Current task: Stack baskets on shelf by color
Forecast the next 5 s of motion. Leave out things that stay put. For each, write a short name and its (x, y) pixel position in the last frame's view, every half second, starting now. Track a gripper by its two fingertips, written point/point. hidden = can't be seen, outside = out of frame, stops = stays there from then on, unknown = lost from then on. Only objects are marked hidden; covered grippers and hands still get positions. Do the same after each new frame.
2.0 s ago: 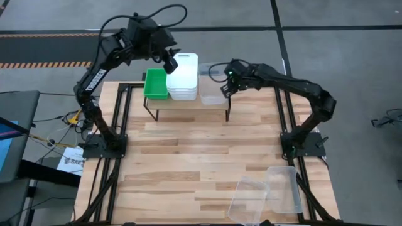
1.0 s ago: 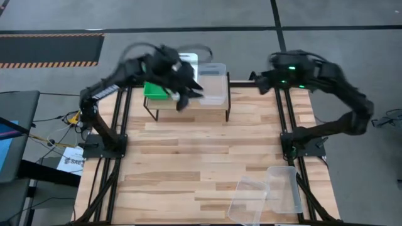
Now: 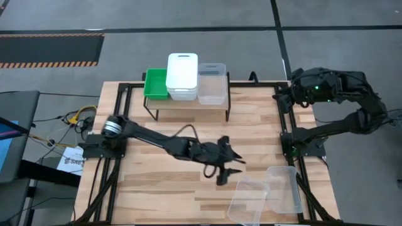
clear plastic basket: (248, 201) (248, 202) (239, 195) (230, 181) (229, 176) stops
robot's left gripper: (241, 156)/(241, 168) (254, 171)/(252, 182) (241, 167)/(239, 176) (224, 145)/(223, 152) (218, 144)/(217, 155) (236, 177)/(234, 189) (236, 183)/(235, 193) (229, 182)/(228, 190) (227, 188)/(227, 188) (234, 187)/(234, 187) (234, 187)/(234, 187)
robot's right gripper: (271, 97)/(276, 93) (272, 100)/(277, 96) (273, 99)/(277, 95) (272, 98)/(277, 94) (273, 98)/(277, 94) (274, 101)/(278, 96) (276, 102)/(281, 97) stops

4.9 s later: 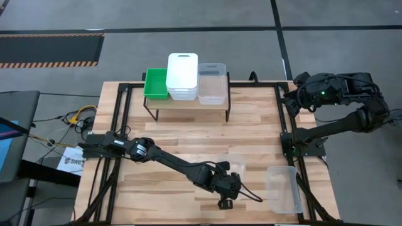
clear plastic basket: (231, 175) (230, 176) (229, 176) (227, 174) (224, 171) (221, 168) (218, 143) (216, 113) (213, 84) (215, 68) (217, 56)
robot's left gripper: (234, 187)/(234, 187) (235, 187)/(235, 188) (236, 192)/(235, 205) (230, 198)/(230, 210) (224, 198)/(224, 199) (229, 195)/(229, 195) (233, 166)/(233, 166) (226, 136)/(226, 136) (228, 116)/(228, 116) (229, 84)/(229, 84) (230, 76)/(230, 76)

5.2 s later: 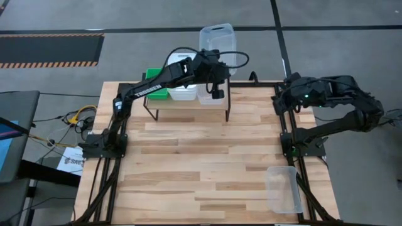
clear plastic basket: (218, 51) (217, 63) (212, 70) (212, 71) (212, 75) (212, 77) stops
robot's left gripper: (230, 75)/(230, 75) (225, 87)/(225, 87) (221, 92)/(221, 92) (220, 93)/(220, 93) (221, 93)/(221, 94) (221, 92)/(221, 95) (219, 85)/(219, 94) (222, 77)/(223, 88) (223, 70)/(225, 82) (220, 69)/(224, 81) (208, 76)/(211, 88)
robot's right gripper: (270, 98)/(276, 94) (269, 97)/(275, 94) (269, 97)/(275, 93) (269, 97)/(275, 94) (269, 97)/(275, 94) (269, 97)/(275, 94) (269, 97)/(275, 94) (270, 99)/(276, 95) (271, 100)/(277, 96) (270, 102)/(276, 98) (266, 116)/(271, 112)

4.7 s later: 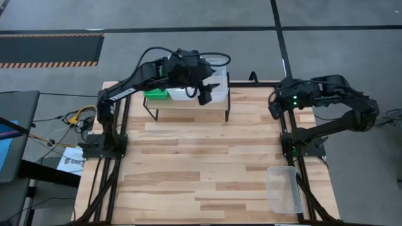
clear plastic basket: (284, 190) (284, 190) (284, 190) (257, 178) (231, 166) (220, 160) stops
robot's left gripper: (216, 71)/(220, 83) (202, 81)/(205, 93) (184, 96)/(184, 109) (175, 101)/(174, 115) (171, 104)/(171, 117) (172, 108)/(171, 121) (187, 140)/(184, 153) (213, 150)/(211, 163) (214, 160)/(213, 172) (219, 171)/(216, 182) (213, 173)/(211, 181)
robot's right gripper: (270, 104)/(275, 100) (266, 129)/(271, 124) (271, 164)/(277, 160) (273, 187)/(279, 183) (226, 168)/(230, 164) (210, 154)/(214, 150) (232, 155)/(234, 150) (250, 165)/(253, 160) (255, 170)/(258, 164) stops

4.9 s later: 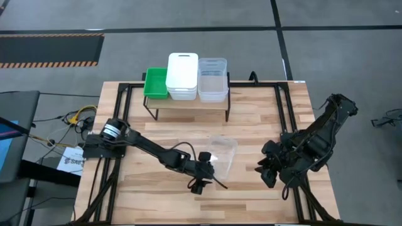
clear plastic basket: (220, 158) (224, 160) (227, 153) (226, 134) (223, 109) (220, 84) (217, 64) (212, 66) (213, 68) (213, 70) (213, 72)
robot's left gripper: (214, 173)/(212, 182) (211, 176)/(211, 176) (218, 177)/(218, 177) (215, 160)/(215, 160) (218, 134)/(218, 134) (219, 88)/(219, 88) (215, 88)/(215, 88) (210, 87)/(210, 87) (208, 82)/(208, 87) (209, 80)/(209, 86) (208, 89)/(208, 95)
robot's right gripper: (255, 170)/(258, 165) (255, 170)/(258, 165) (255, 170)/(258, 165) (258, 174)/(261, 168) (260, 174)/(263, 168) (252, 161)/(255, 156) (250, 159)/(254, 154) stops

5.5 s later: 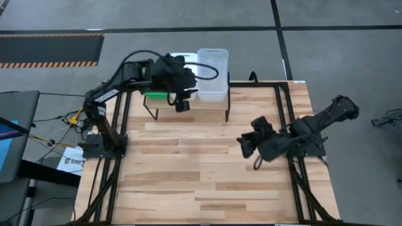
robot's left gripper: (197, 82)/(198, 89) (209, 87)/(209, 94) (206, 77)/(207, 84) (201, 70)/(202, 76) (197, 61)/(199, 68) (210, 34)/(214, 40) (216, 45)/(218, 48) (215, 42)/(215, 43) (210, 44)/(210, 44) (205, 25)/(205, 25) (175, 28)/(175, 28)
robot's right gripper: (237, 140)/(241, 137) (234, 113)/(240, 111) (232, 53)/(237, 49) (223, 52)/(228, 48) (221, 55)/(225, 52) (223, 37)/(227, 34) (244, 27)/(248, 25) (243, 31)/(247, 28) (243, 31)/(247, 28) (243, 37)/(247, 35) (264, 38)/(267, 34)

